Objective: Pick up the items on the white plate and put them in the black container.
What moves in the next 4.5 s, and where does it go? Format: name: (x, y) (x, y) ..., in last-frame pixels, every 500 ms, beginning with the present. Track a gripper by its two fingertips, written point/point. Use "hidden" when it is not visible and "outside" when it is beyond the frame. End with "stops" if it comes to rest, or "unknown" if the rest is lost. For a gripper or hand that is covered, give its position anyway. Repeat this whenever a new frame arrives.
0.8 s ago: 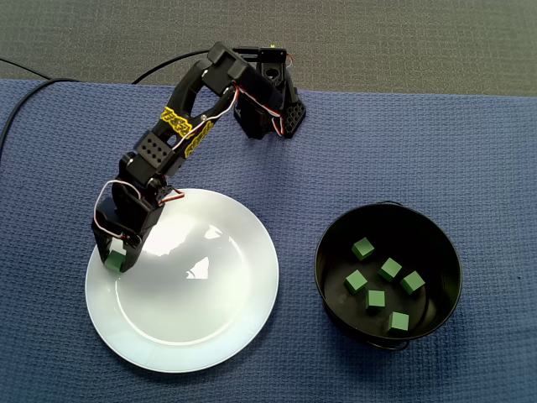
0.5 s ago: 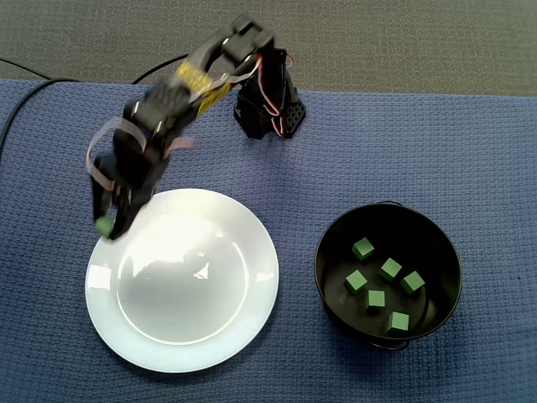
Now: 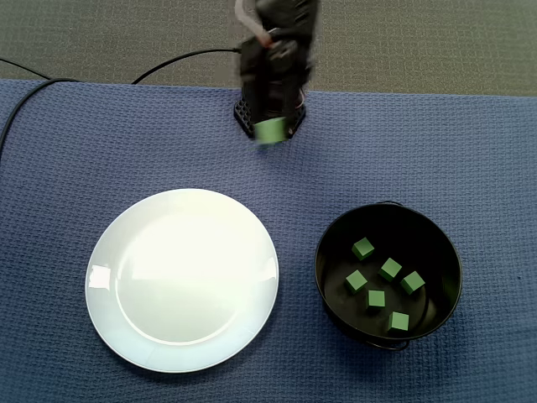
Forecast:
small green cube: (270, 131) (368, 228) (392, 274) (398, 291) (404, 306) stops
gripper: (266, 137)/(269, 136) (363, 238)/(366, 238) (377, 257)/(395, 264) (283, 221)/(319, 223) (272, 209)/(277, 209) (260, 219)/(260, 219) (251, 207)/(251, 207) (276, 193)/(277, 193) (275, 177)/(275, 177) (272, 177)/(274, 177)

